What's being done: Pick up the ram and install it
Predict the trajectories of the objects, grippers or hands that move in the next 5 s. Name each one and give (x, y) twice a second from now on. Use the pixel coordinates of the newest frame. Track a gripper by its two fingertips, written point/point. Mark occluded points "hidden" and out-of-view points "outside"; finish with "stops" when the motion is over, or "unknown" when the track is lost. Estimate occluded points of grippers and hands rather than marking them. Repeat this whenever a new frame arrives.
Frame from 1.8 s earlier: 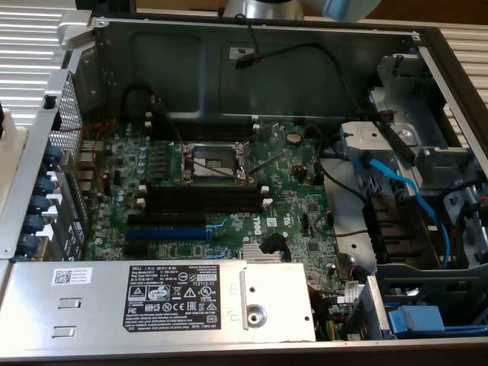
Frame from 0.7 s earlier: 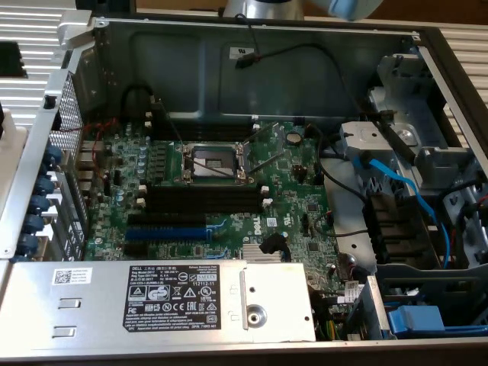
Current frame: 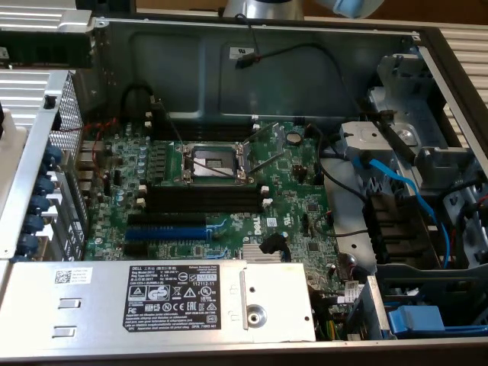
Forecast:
green RAM stick: (38, 50) (69, 47) (103, 44) (142, 41) (181, 37) (212, 34) (212, 31) (212, 28) (211, 28) (208, 31) (208, 38)
gripper: outside (46, 32)/(45, 33) (112, 33)/(111, 35) (172, 27)/(172, 29) (199, 25)/(199, 27) (210, 21)/(210, 23) (210, 20)/(210, 21) (209, 18)/(209, 19) (208, 19)/(208, 21) (205, 22)/(205, 24) (205, 29)/(205, 31)

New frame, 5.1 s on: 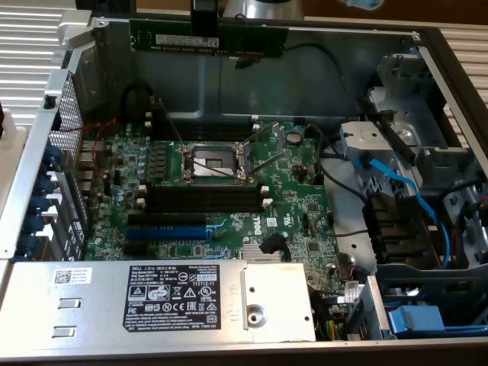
green RAM stick: (208, 39) (209, 43) (209, 45) (210, 45) (210, 45) (209, 43) (208, 43) (205, 47) (201, 51) (197, 56) (198, 57)
gripper: (205, 31)/(205, 32) (205, 36)/(205, 37) (207, 36)/(207, 38) (207, 37)/(207, 38) (207, 37)/(207, 38) (206, 36)/(207, 37) (205, 33)/(205, 34) (202, 36)/(202, 38) (199, 43)/(199, 44) (195, 48)/(195, 49) (195, 49)/(195, 51)

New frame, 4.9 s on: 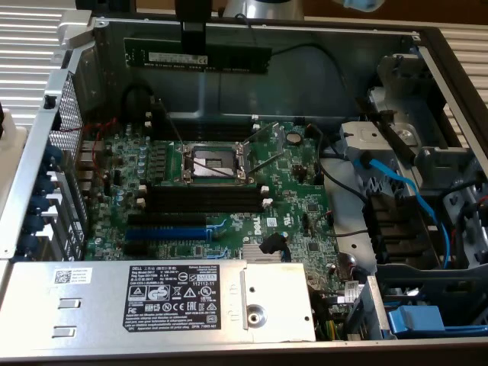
green RAM stick: (197, 56) (198, 60) (199, 65) (199, 72) (201, 76) (203, 80) (204, 85) (205, 92) (205, 98) (205, 106) (205, 115)
gripper: (195, 48)/(195, 50) (195, 51)/(195, 53) (196, 59)/(196, 61) (198, 65)/(198, 66) (203, 66)/(204, 68) (200, 72)/(200, 73) (202, 77)/(202, 79) (202, 85)/(202, 86) (202, 92)/(202, 94) (202, 100)/(202, 102) (202, 108)/(202, 110)

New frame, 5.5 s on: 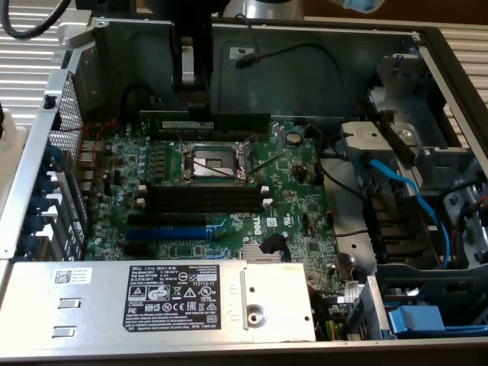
green RAM stick: (205, 124) (205, 129) (204, 135) (204, 141) (204, 147) (204, 151) (206, 154) (206, 157) (205, 160) (206, 162) (206, 165)
gripper: (202, 118)/(202, 120) (202, 127)/(202, 128) (202, 133)/(202, 134) (201, 138)/(201, 140) (200, 141)/(200, 143) (200, 146)/(200, 148) (202, 149)/(202, 151) (202, 151)/(202, 152) (201, 155)/(201, 156) (201, 157)/(201, 159) (202, 160)/(202, 162)

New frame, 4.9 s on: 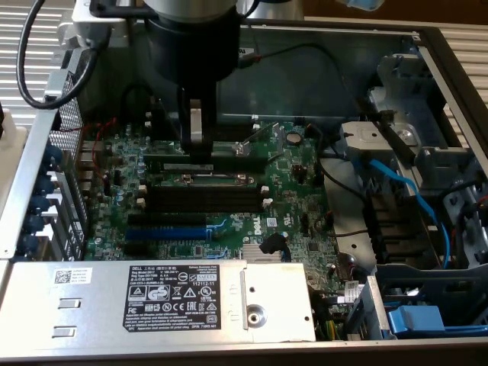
green RAM stick: (206, 164) (205, 167) (205, 170) (205, 172) (205, 173) (207, 175) (207, 178) (207, 181) stops
gripper: (202, 159)/(202, 161) (202, 163)/(202, 164) (201, 166)/(201, 167) (201, 167)/(201, 168) (203, 168)/(203, 169) (204, 169)/(205, 171) (204, 173)/(204, 174) (204, 176)/(204, 177) stops

